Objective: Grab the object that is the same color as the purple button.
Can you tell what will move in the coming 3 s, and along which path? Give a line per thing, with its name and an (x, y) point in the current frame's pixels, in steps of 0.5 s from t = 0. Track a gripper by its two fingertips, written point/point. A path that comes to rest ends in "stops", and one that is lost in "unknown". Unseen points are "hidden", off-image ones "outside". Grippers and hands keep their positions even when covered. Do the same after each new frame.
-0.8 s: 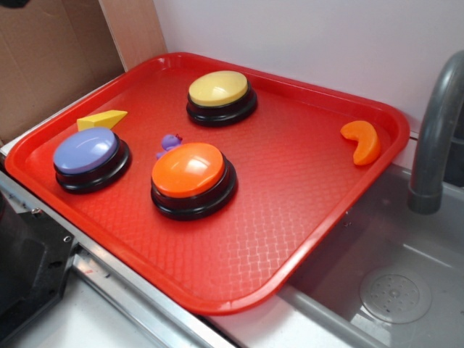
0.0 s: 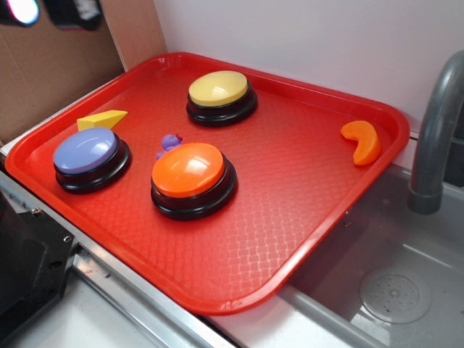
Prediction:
small purple toy duck: (170, 146) (170, 146) (170, 146) (170, 146) (171, 145) (171, 135) (168, 110)
robot's right gripper: (40, 30)/(92, 31) (111, 91)/(173, 79) (143, 136)/(199, 119) (153, 161)/(206, 143) (164, 170)/(210, 151) (163, 157)/(201, 145) (160, 101)/(200, 98)

